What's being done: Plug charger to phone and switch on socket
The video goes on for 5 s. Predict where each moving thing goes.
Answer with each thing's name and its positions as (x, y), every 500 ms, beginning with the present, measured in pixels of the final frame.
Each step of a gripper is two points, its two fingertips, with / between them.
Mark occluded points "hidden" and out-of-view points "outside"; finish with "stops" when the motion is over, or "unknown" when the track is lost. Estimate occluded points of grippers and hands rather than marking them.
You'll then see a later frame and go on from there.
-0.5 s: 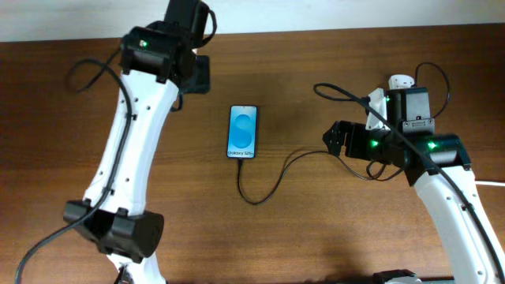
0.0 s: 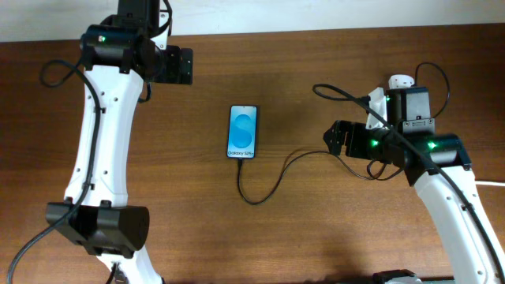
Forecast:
robot's right gripper: (326, 136)/(362, 142) (442, 103)/(481, 129) (487, 74)/outside (426, 96)/(453, 115) (416, 105)/(444, 123) (401, 112)/(427, 131) (437, 98)/(463, 119) (448, 28)/(477, 42) (413, 18)/(461, 22) (417, 16)/(475, 11) (390, 65)/(450, 46)

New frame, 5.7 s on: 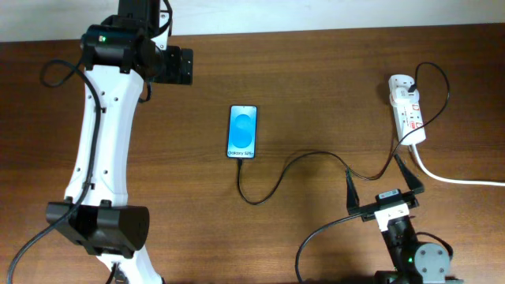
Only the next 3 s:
robot's left gripper: (141, 70)/(185, 72) (141, 71)/(185, 72) (126, 63)/(175, 64) (137, 165)/(181, 171) (139, 177)/(181, 183) stops
robot's right gripper: (348, 170)/(394, 154) (340, 179)/(379, 165) stops

